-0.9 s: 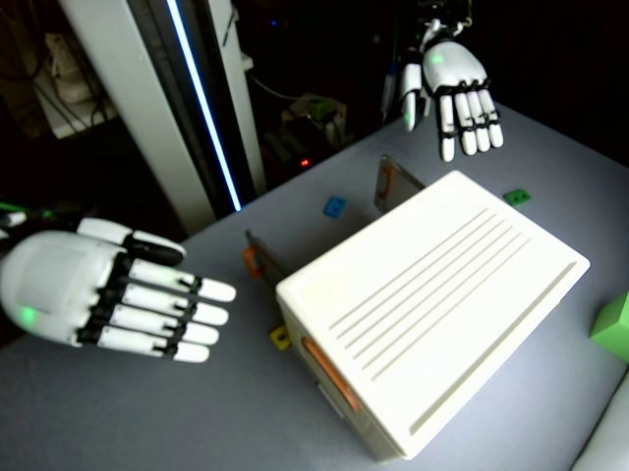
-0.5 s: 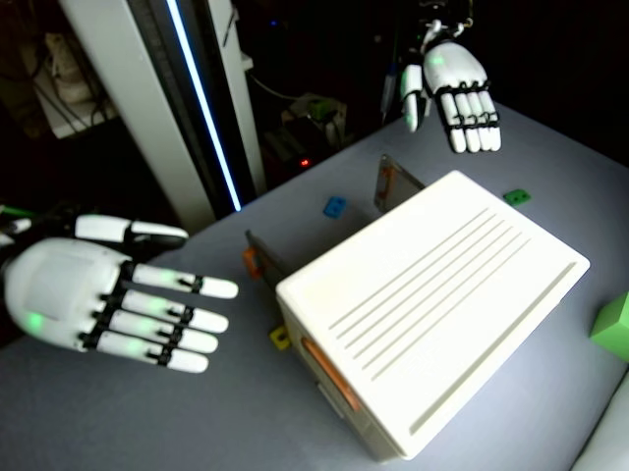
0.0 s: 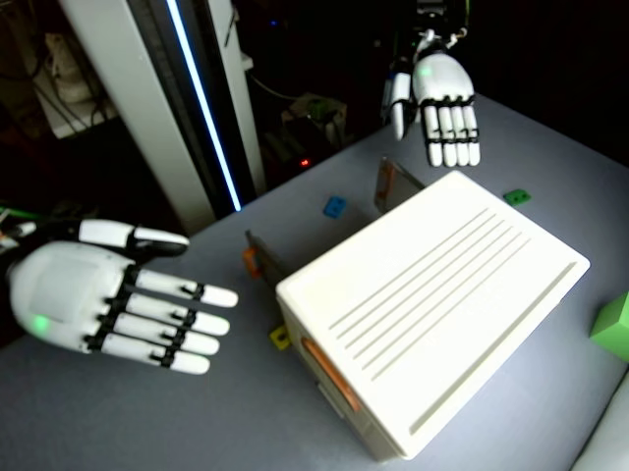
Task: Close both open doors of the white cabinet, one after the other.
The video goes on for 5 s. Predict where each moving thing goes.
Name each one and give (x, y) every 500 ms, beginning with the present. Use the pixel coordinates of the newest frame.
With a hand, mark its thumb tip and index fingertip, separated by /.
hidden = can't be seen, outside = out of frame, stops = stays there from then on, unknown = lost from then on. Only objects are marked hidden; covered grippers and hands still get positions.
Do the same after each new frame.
translucent cabinet door with orange handle: (398, 192) (395, 194) (387, 202) (382, 207) hidden hidden hidden hidden hidden hidden hidden
translucent cabinet door with orange handle: (267, 268) (267, 268) (267, 268) (267, 268) (267, 268) (268, 267) (271, 265) (274, 263) (282, 260) (297, 256) (309, 252)
left robot hand: (188, 243)/(236, 299) (186, 246)/(234, 302) (186, 248)/(235, 303) (187, 250)/(235, 304) (187, 250)/(235, 305) (189, 249)/(238, 302) (199, 238)/(251, 283) (208, 227)/(264, 265) (220, 217)/(279, 249) (233, 209)/(295, 237) (247, 203)/(311, 227)
right robot hand: (399, 137)/(436, 165) (376, 146)/(407, 176) (369, 150)/(393, 181) (363, 154)/(382, 187) (358, 160)/(375, 194) (357, 163)/(374, 197) (372, 154)/(399, 184) (388, 144)/(424, 172) (397, 138)/(438, 164) stops

